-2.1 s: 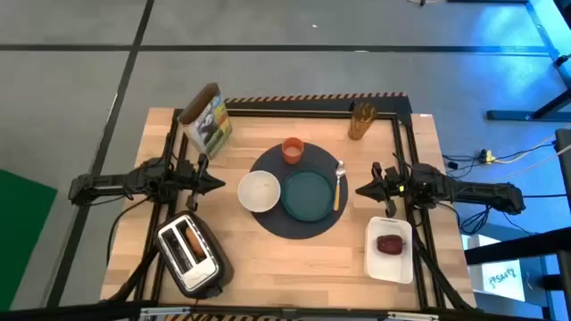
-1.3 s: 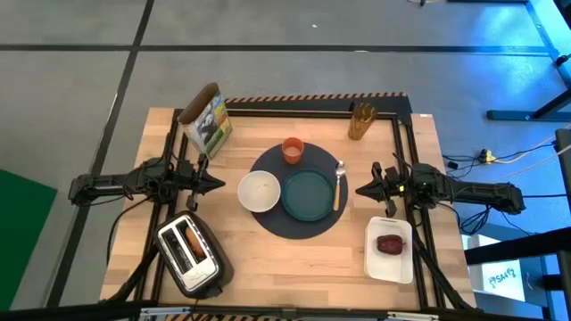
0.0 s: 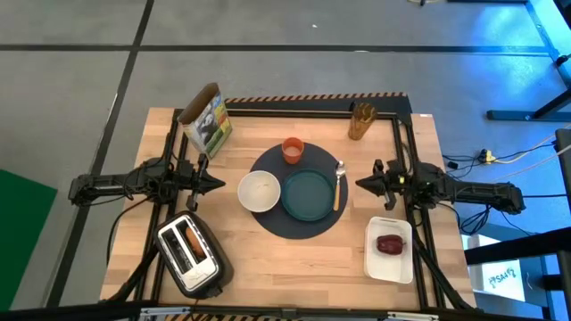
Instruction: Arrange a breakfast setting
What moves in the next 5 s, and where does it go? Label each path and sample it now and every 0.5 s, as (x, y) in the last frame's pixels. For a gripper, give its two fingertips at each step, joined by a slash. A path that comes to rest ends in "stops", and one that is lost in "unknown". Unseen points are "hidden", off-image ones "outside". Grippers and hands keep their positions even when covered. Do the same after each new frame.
panda cereal box: (206, 121) (206, 121) (206, 121) (206, 121) (206, 121) (206, 121) (213, 123) (219, 124) (240, 126) (269, 128) (283, 131)
robot's left gripper: (225, 185)/(225, 185) (226, 172)/(226, 172) (216, 166)/(216, 166) (204, 143)/(205, 144) (185, 144)/(196, 148) (189, 140)/(206, 146) (189, 129)/(207, 136) (203, 128)/(208, 130) (222, 124)/(222, 124) (251, 126)/(251, 126) (264, 129)/(264, 129)
robot's right gripper: (356, 182)/(356, 182) (360, 157)/(360, 157) (364, 146)/(364, 146) (357, 148)/(360, 147) (356, 147)/(363, 146) (356, 147)/(363, 146) (353, 149)/(359, 147) (352, 151)/(357, 149) (339, 141)/(344, 132) (306, 134)/(312, 118) (300, 138)/(303, 127)

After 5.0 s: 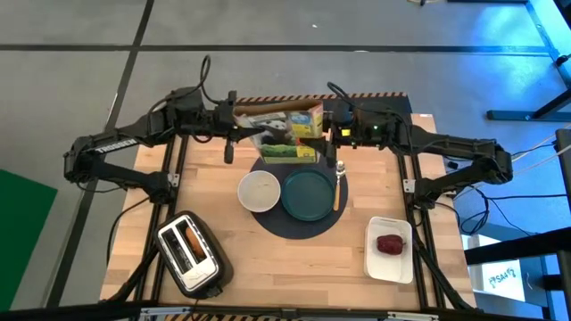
panda cereal box: (283, 131) (288, 116) (296, 100) (292, 104) (281, 115) (259, 135) (239, 153) (233, 162) (230, 166) (231, 169) (231, 171)
robot's left gripper: (264, 129)/(264, 129) (257, 125)/(257, 137) (266, 113)/(271, 136) (269, 107)/(274, 130) (284, 121)/(284, 143) (261, 124)/(262, 139) (204, 144)/(202, 158) (205, 134)/(199, 146) (206, 130)/(198, 140) (208, 130)/(200, 139) (208, 127)/(198, 135)
robot's right gripper: (300, 138)/(303, 127) (311, 115)/(311, 115) (315, 108)/(315, 108) (316, 109)/(316, 109) (312, 111)/(312, 111) (323, 113)/(323, 106) (358, 103)/(366, 91) (352, 111)/(359, 101) (351, 116)/(358, 107) stops

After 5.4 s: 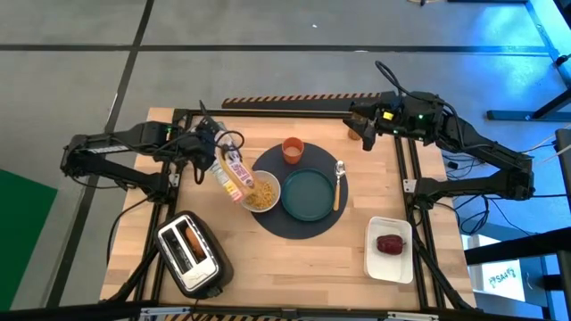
panda cereal box: (232, 173) (230, 169) (229, 164) (226, 148) (223, 113) (236, 140) (241, 174) (243, 173) (237, 171) (231, 170) (225, 168)
robot's left gripper: (212, 134)/(203, 143) (207, 136)/(201, 146) (204, 139)/(199, 150) (189, 137)/(188, 149) (196, 123)/(200, 133) (222, 127)/(223, 134) (232, 158)/(233, 162) (232, 156)/(233, 160) (220, 156)/(220, 160) (217, 156)/(217, 160) (210, 154)/(209, 158)
robot's right gripper: (344, 119)/(351, 109) (344, 118)/(350, 108) (343, 122)/(349, 111) (342, 119)/(346, 109) (319, 127)/(321, 115) (295, 125)/(299, 112) (302, 132)/(308, 118) (303, 131)/(309, 117) (297, 148)/(302, 136) (278, 160)/(283, 148) (271, 163)/(273, 154)

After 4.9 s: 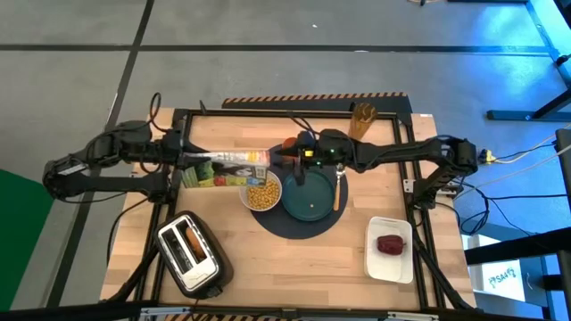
panda cereal box: (226, 169) (224, 167) (223, 164) (234, 171) (239, 172) (239, 172) (231, 154) (223, 126) (217, 117) stops
white bowl: (260, 191) (260, 191) (260, 191) (268, 192) (275, 193) stops
dark green plate: (308, 195) (308, 195) (308, 195) (314, 195) (321, 196) stops
robot's left gripper: (211, 154)/(211, 159) (204, 149)/(204, 154) (202, 148)/(202, 151) (213, 152)/(213, 161) (223, 160)/(222, 170) (227, 167)/(226, 173) (217, 162)/(217, 162) (203, 125)/(203, 125) (206, 131)/(207, 131) (202, 130)/(207, 133) (196, 119)/(205, 124)
robot's right gripper: (272, 164)/(275, 154) (262, 160)/(264, 151) (257, 155)/(257, 155) (256, 159)/(256, 159) (253, 157)/(253, 157) (253, 157)/(253, 157) (251, 155)/(252, 151) (252, 151)/(255, 141) (264, 156)/(269, 147) (277, 151)/(282, 143) (278, 147)/(284, 140)

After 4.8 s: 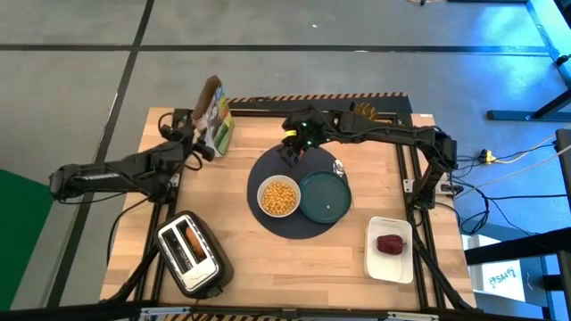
robot's left gripper: (199, 123)/(207, 128) (192, 110)/(201, 116) (190, 104)/(199, 110) (248, 122)/(252, 133) (275, 148)/(278, 157) (275, 161)/(277, 170) (275, 164)/(275, 174) (222, 198)/(220, 206) (201, 231)/(195, 236) (195, 235)/(189, 240) (189, 235)/(187, 236)
robot's right gripper: (278, 150)/(283, 142) (280, 141)/(286, 134) (290, 134)/(296, 127) (347, 127)/(355, 121) (351, 175)/(358, 170) (375, 215)/(381, 207) (383, 249)/(389, 231) (359, 224)/(369, 208) (344, 192)/(354, 177) stops

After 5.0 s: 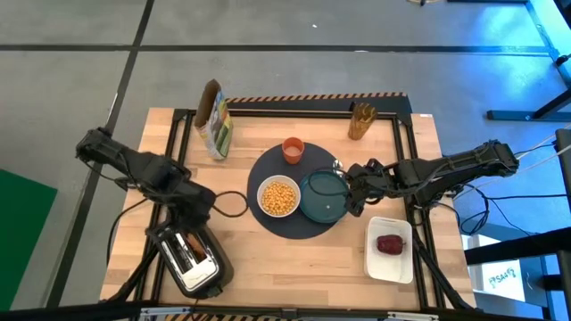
bagel half: (194, 240) (260, 189) (321, 177) (322, 186) stops
dark red apple: (390, 244) (390, 244) (390, 244) (390, 244) (390, 244) (390, 244) (390, 244) hidden hidden hidden (383, 157)
robot's left gripper: (189, 235)/(187, 236) (245, 191)/(245, 192) (313, 182)/(312, 183) (315, 188)/(315, 189) (314, 179)/(311, 185) (306, 171)/(304, 180) (296, 139)/(297, 149) (293, 137)/(295, 147) (296, 132)/(298, 142) (301, 134)/(302, 144) (319, 129)/(320, 139)
robot's right gripper: (344, 195)/(353, 179) (346, 195)/(355, 180) (378, 193)/(389, 178) (386, 185)/(398, 173) (383, 185)/(395, 174) (382, 210)/(392, 198) (390, 247)/(393, 230) (386, 255)/(389, 234) (382, 252)/(385, 240) (366, 223)/(372, 215) (386, 149)/(389, 145)

